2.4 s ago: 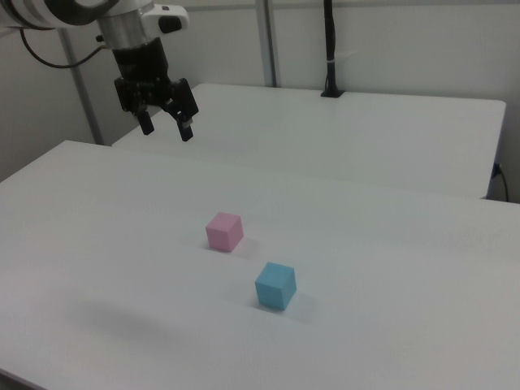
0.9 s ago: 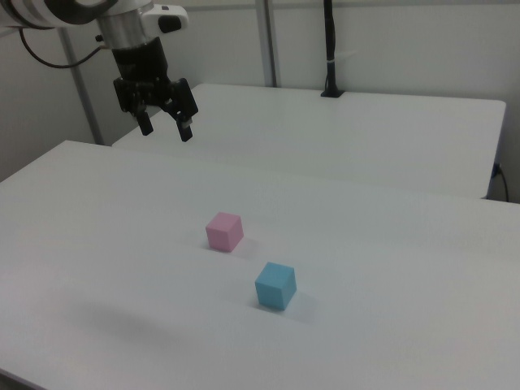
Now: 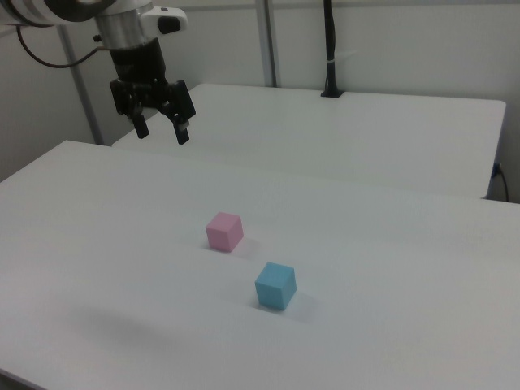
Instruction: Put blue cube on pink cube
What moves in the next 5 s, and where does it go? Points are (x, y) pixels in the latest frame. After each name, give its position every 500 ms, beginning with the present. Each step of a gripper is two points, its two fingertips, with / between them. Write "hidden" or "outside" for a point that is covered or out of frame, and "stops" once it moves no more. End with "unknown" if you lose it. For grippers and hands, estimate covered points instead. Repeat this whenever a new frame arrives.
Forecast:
blue cube: (275, 286) (275, 286) (275, 286) (275, 286) (275, 286) (275, 286) (275, 286) (274, 284) (273, 283) (271, 279) (237, 216)
gripper: (182, 141)/(145, 137) (182, 142)/(145, 137) (185, 143)/(148, 137) (207, 146)/(167, 141) (249, 185)/(207, 179) (279, 232)/(240, 224) (288, 257)/(252, 248) (290, 274)/(254, 264) (286, 288)/(258, 280) (281, 281)/(258, 275) (237, 209)/(215, 203)

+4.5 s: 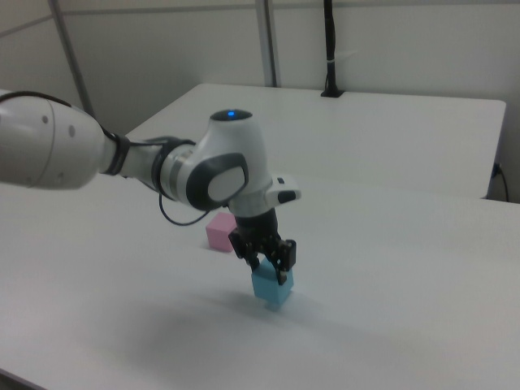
blue cube: (272, 281) (238, 218) (211, 167) (212, 179) (214, 191) (215, 198) (216, 204) (218, 210) stops
gripper: (281, 282)/(258, 276) (239, 211)/(216, 205) (217, 164)/(194, 159) (217, 171)/(196, 165) (220, 192)/(200, 187) (227, 207)/(207, 203) (225, 210)/(206, 206) (230, 209)/(202, 205) (223, 185)/(197, 179) (204, 148)/(178, 140) (187, 131)/(155, 124)

